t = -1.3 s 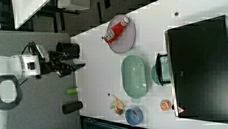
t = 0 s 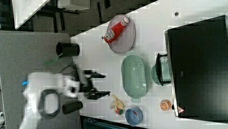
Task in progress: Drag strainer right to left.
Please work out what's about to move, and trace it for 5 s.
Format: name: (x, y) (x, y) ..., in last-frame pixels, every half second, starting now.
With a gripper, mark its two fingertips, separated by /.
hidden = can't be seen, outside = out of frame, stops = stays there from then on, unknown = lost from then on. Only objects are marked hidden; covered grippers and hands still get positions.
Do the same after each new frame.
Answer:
green oval strainer: (134, 77) (134, 77) (133, 77) (131, 77) (130, 77) (124, 78) (115, 79) (106, 79) (102, 78) (99, 76) (96, 79)
black robot gripper: (106, 76)/(110, 93) (122, 70)/(125, 85) (132, 66)/(134, 81) (131, 68)/(133, 82) (131, 71)/(132, 84) (123, 72)/(124, 85) (113, 73)/(115, 85) (104, 74)/(107, 86) (102, 73)/(103, 85) (99, 72)/(100, 84) (97, 75)/(98, 86)

